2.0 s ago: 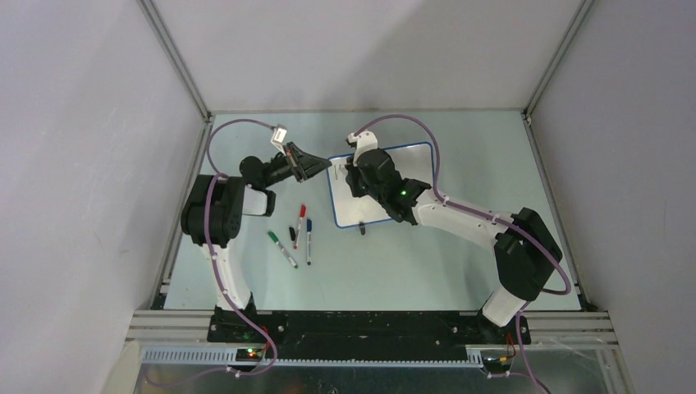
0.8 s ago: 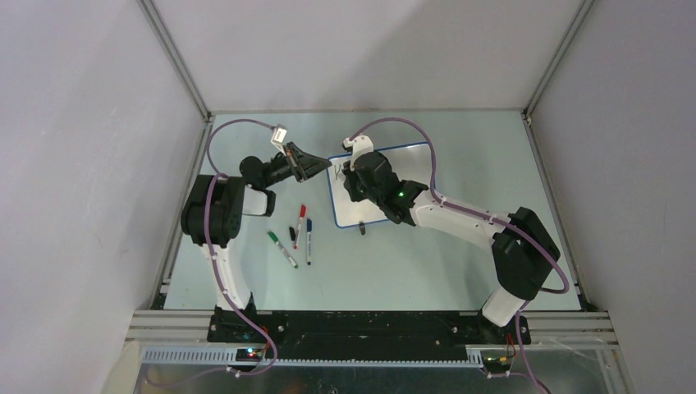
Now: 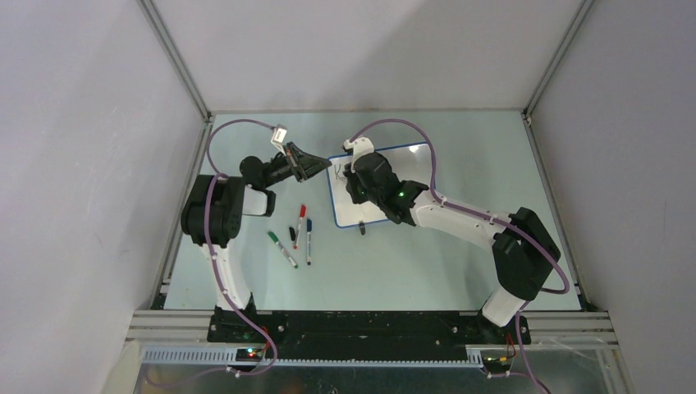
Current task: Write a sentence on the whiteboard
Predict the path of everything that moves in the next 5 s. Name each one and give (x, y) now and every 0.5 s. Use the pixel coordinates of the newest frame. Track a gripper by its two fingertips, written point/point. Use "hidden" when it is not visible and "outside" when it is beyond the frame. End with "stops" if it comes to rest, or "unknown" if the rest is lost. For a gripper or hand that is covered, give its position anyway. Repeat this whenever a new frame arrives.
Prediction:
robot's right gripper: (350, 186)/(351, 185) (352, 186)/(354, 186) (354, 180)/(355, 179) (357, 180)/(359, 180) (357, 179)/(358, 178) stops

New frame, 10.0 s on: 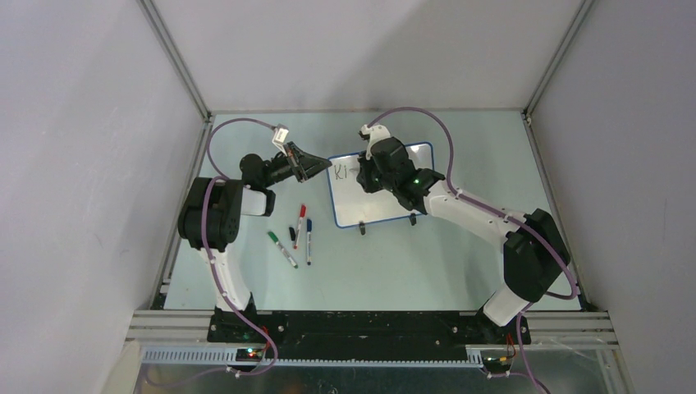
black marker: (364, 169) (365, 170) (364, 172) (363, 171) (362, 167) (363, 165) (366, 164) (368, 165) (369, 169) (375, 164) (384, 167)
robot's right gripper: (360, 177)/(362, 177) (361, 179)/(363, 178) (361, 183)/(362, 183) (360, 180)/(361, 179) (359, 176)/(360, 176) (361, 176)/(362, 175) (363, 174)/(364, 174) (365, 175)/(366, 174) (367, 180)/(368, 180) (371, 174)/(373, 174) (376, 174)/(378, 173)

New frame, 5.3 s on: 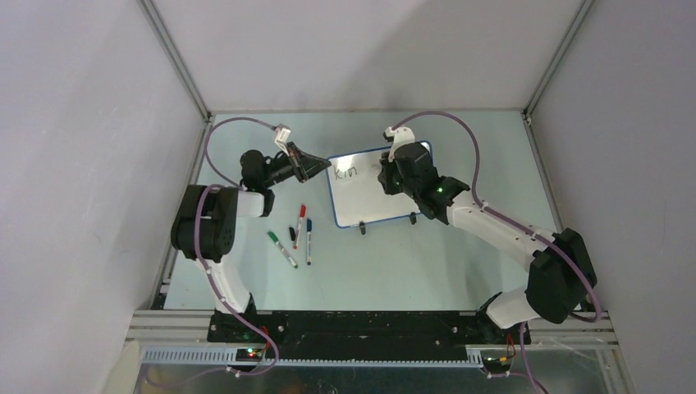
black marker: (388, 170) (394, 172) (386, 170) (379, 167) (378, 167) (376, 166) (375, 165) stops
robot's right gripper: (381, 176)/(383, 176) (385, 176)/(386, 176) (379, 176)/(380, 175) (370, 175)/(371, 175) (369, 175)/(371, 174) (371, 176)/(372, 176) (371, 173)/(372, 172) (371, 172)/(373, 172) (369, 171)/(371, 170) (366, 173)/(368, 173) (368, 178)/(370, 178)

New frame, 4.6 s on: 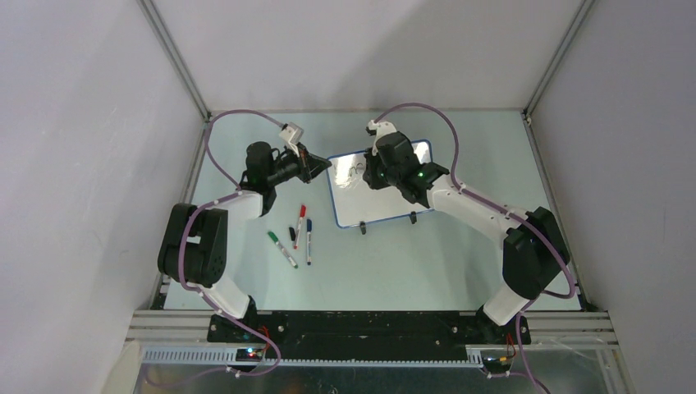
black marker: (370, 165) (371, 168) (373, 165) (374, 162) (373, 157) (373, 153) (373, 156) (373, 159) (374, 165) (380, 159) (389, 166)
robot's right gripper: (367, 176)/(368, 175) (369, 178)/(370, 178) (371, 177)/(373, 176) (372, 173)/(373, 172) (369, 162)/(371, 161) (369, 163)/(371, 162) (370, 164)/(371, 164) (370, 167)/(372, 166) (372, 177)/(374, 177) (373, 173)/(375, 172) (382, 177)/(383, 176)

